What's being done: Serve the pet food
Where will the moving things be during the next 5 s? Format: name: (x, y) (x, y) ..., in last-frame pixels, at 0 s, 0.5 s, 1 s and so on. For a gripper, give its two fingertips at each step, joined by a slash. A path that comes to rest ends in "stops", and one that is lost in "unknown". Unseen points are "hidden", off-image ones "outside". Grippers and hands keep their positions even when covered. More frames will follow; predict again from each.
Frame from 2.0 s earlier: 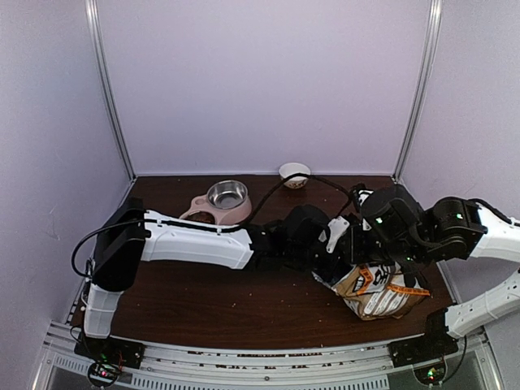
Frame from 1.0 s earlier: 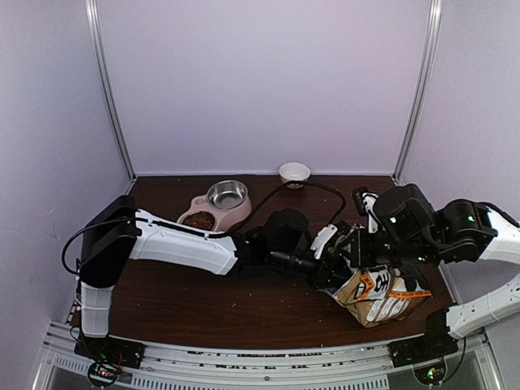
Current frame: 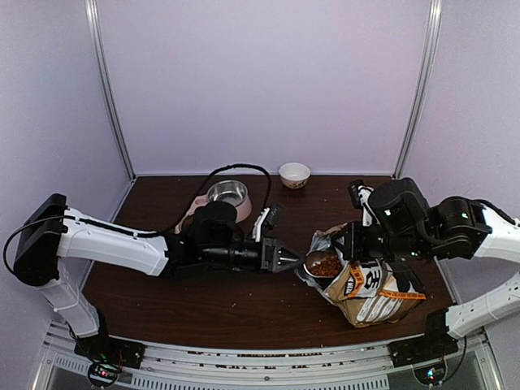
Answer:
pet food bag: (366, 280) (362, 278) (359, 276) (359, 275) (359, 275) (359, 275) (359, 274) (357, 274) stops
metal scoop: (323, 264) (305, 259) (291, 247) (283, 236) (258, 218) (211, 201) (193, 200) (196, 200) (198, 199) (198, 191) (197, 187)
robot's left gripper: (303, 260)/(304, 260) (283, 258)/(284, 258) (267, 247)/(267, 246) (261, 238)/(261, 237) (234, 222)/(234, 220) (185, 206)/(186, 204) (176, 212)/(176, 210) (181, 212)/(182, 211) (186, 203)/(187, 201) (186, 194)/(188, 192) (185, 188)/(187, 186)
robot's right gripper: (333, 240)/(333, 240) (325, 236)/(326, 236) (328, 233)/(328, 233) (331, 231)/(331, 231) (331, 231)/(331, 231) (331, 231)/(331, 231) (331, 230)/(331, 230) (331, 229)/(331, 229) (327, 227)/(327, 227) stops

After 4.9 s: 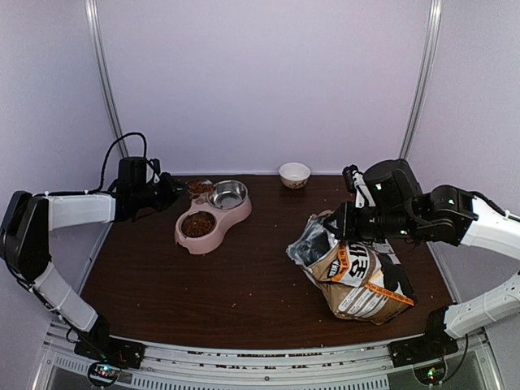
pet food bag: (354, 271) (354, 271) (354, 271) (354, 271) (354, 271) (354, 271) (354, 271) (350, 274) (346, 276) (342, 279) (339, 281)
metal scoop: (197, 188) (196, 181) (196, 178) (196, 176) (196, 174) (198, 173) (199, 175) (212, 195) (227, 218) (243, 240) (287, 272)
robot's left gripper: (185, 189)/(187, 188) (185, 181)/(187, 180) (185, 178)/(187, 177) (186, 175)/(188, 174) (188, 174)/(190, 172) (190, 172)/(193, 171) (191, 173)/(194, 173) (188, 170)/(191, 170) (190, 186)/(192, 186) (220, 231)/(221, 231) (266, 268)/(268, 269)
robot's right gripper: (326, 223)/(326, 223) (326, 223)/(327, 223) (326, 223)/(326, 223) (328, 222)/(328, 222) (327, 223)/(327, 223) (327, 223)/(327, 223) (327, 223)/(327, 223) (328, 223)/(328, 223) (325, 226)/(325, 226) (307, 241)/(307, 241) (298, 249)/(298, 249)

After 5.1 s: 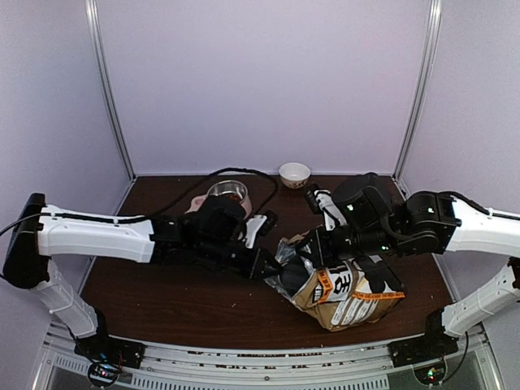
metal scoop: (296, 276) hidden hidden hidden (288, 258) (266, 247) (238, 234) (182, 217) (177, 221) (174, 215) (170, 213)
robot's left gripper: (278, 270)/(280, 270) (326, 269)/(328, 270) (326, 274)/(327, 275) (301, 269)/(302, 269) (266, 256)/(267, 255) (250, 255)/(251, 254) (213, 235)/(213, 234) (164, 221)/(165, 220) (163, 222)/(164, 220) (163, 214)/(164, 213) (158, 211)/(161, 210)
robot's right gripper: (297, 250)/(297, 250) (305, 246)/(306, 246) (307, 245)/(307, 245) (310, 244)/(310, 244) (313, 240)/(313, 240) (315, 238)/(316, 238) (317, 237)/(317, 237) stops

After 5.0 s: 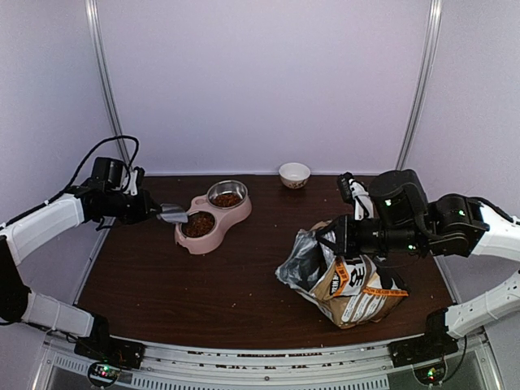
metal scoop: (170, 213) (163, 212) (150, 233) (143, 246) (141, 248) (137, 252) (133, 254) (132, 255) (132, 255) hidden hidden
robot's left gripper: (158, 211)/(161, 210) (155, 212)/(158, 211) (136, 238)/(138, 237) (135, 247)/(136, 246) (143, 261)/(146, 258) (145, 269)/(152, 263) (135, 276)/(150, 264) (129, 251)/(148, 238) (230, 256)/(253, 258) (275, 276)/(296, 276) (299, 280)/(300, 280)

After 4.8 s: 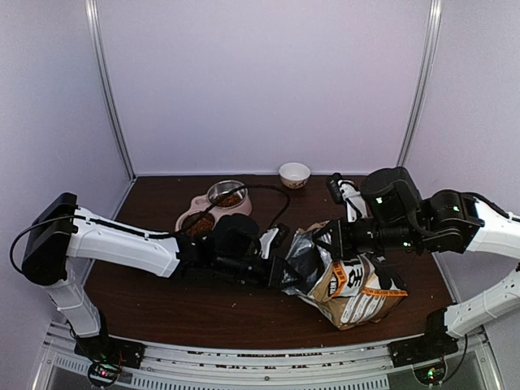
pet food bag: (345, 279) (341, 270) (324, 272) (317, 273) (310, 274) (308, 271) (304, 266) (300, 257) (296, 259) (292, 273) (290, 288)
robot's left gripper: (296, 281)/(301, 281) (315, 269)/(315, 269) (321, 266)/(322, 267) (315, 262)/(315, 262) (303, 253)/(304, 253) (298, 246)/(298, 246) (295, 243)/(295, 243) (253, 185)/(272, 182) (186, 191)/(214, 196) (178, 195)/(199, 216) (215, 222)/(227, 252)
robot's right gripper: (314, 239)/(314, 239) (322, 225)/(322, 225) (311, 222)/(311, 222) (306, 222)/(307, 222) (308, 205)/(332, 198) (340, 267)/(353, 236) (307, 272)/(335, 247) (327, 233)/(327, 233) (315, 241)/(315, 241) (328, 265)/(328, 265) (330, 271)/(330, 271)

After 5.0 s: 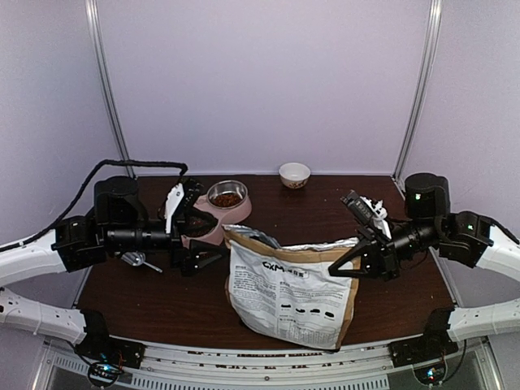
pet food bag: (290, 289) (292, 289) (293, 288) (281, 283) (279, 280) (280, 280) (282, 280) (290, 280) (303, 280) (302, 278) (298, 281)
robot's left gripper: (217, 222)/(229, 253) (250, 236)/(251, 250) (249, 248)/(249, 249) (235, 242)/(235, 243) (235, 240)/(235, 241) (235, 241)/(235, 242) (237, 233)/(234, 244) (237, 224)/(235, 259) (251, 238)/(248, 270) (259, 248)/(259, 256) (257, 259)/(257, 260)
robot's right gripper: (330, 271)/(330, 271) (333, 274)/(333, 273) (340, 257)/(339, 255) (349, 201)/(357, 184) (290, 228)/(306, 195) (266, 262)/(280, 223) (276, 240)/(277, 238) (289, 247)/(289, 246) (301, 241)/(301, 241) (300, 236)/(300, 236) (284, 236)/(290, 217)

